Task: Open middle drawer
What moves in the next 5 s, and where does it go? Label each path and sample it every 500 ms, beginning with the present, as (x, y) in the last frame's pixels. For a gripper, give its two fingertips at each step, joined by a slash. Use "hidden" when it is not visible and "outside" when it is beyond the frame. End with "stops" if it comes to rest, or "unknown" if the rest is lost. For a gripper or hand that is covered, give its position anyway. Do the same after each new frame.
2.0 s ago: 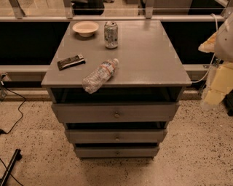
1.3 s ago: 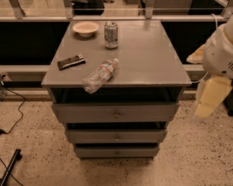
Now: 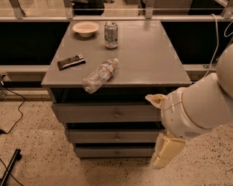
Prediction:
robot gripper: (146, 97)/(154, 167) (156, 96)/(161, 153) (157, 96)/(162, 146) (153, 99)/(156, 149) (143, 109)/(145, 158) (141, 116)/(143, 163) (139, 120)/(145, 165) (148, 128)/(157, 170) (153, 133)/(161, 173) (154, 134)/(159, 172) (148, 131)/(154, 167)

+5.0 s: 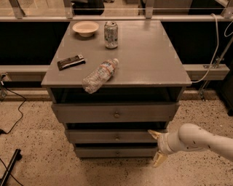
grey drawer with round knob: (116, 134) (116, 134) (116, 134) (116, 134) (116, 135) (116, 138) stops
robot gripper: (148, 131)/(154, 167) (146, 128)/(151, 163) (144, 127)/(148, 158) (143, 127)/(146, 152) (143, 129)/(145, 148) (145, 134)/(147, 152) (145, 135)/(147, 153) (144, 132)/(150, 164) (144, 132)/(153, 169) (143, 130)/(150, 167) (142, 130)/(149, 165)

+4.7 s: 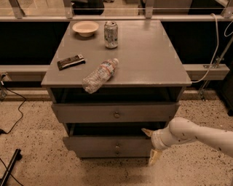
grey drawer with round knob: (116, 138) (116, 138) (116, 139) (116, 140) (116, 142) stops
robot gripper: (142, 129)/(150, 166) (142, 131)/(149, 164) (143, 133)/(148, 163) (143, 137)/(148, 164) (146, 138)/(153, 170) (148, 138)/(156, 175) (148, 137)/(156, 174) (150, 134)/(157, 166) (150, 136)/(153, 151) (149, 137)/(150, 140) (146, 137)/(147, 140)

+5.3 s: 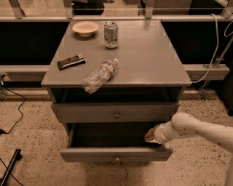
grey drawer with round knob: (116, 143) (116, 143) (116, 144) (116, 147) (116, 150) (116, 150) (116, 150) (116, 150) (116, 150) (116, 151) (116, 153)
robot gripper: (145, 137)/(146, 141) (144, 140)/(145, 143) (143, 143)/(145, 146) (146, 150)/(147, 153) (149, 156)/(150, 159) (148, 156)/(149, 160) (143, 149)/(144, 153) (137, 148)/(139, 151) (135, 152)/(136, 155) (134, 157)/(135, 160) (136, 161)/(137, 165)

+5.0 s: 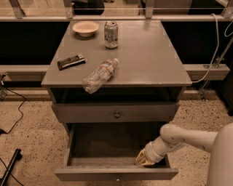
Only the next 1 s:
robot gripper: (136, 161)/(137, 165) (140, 159)/(141, 163) (144, 157)/(146, 162)

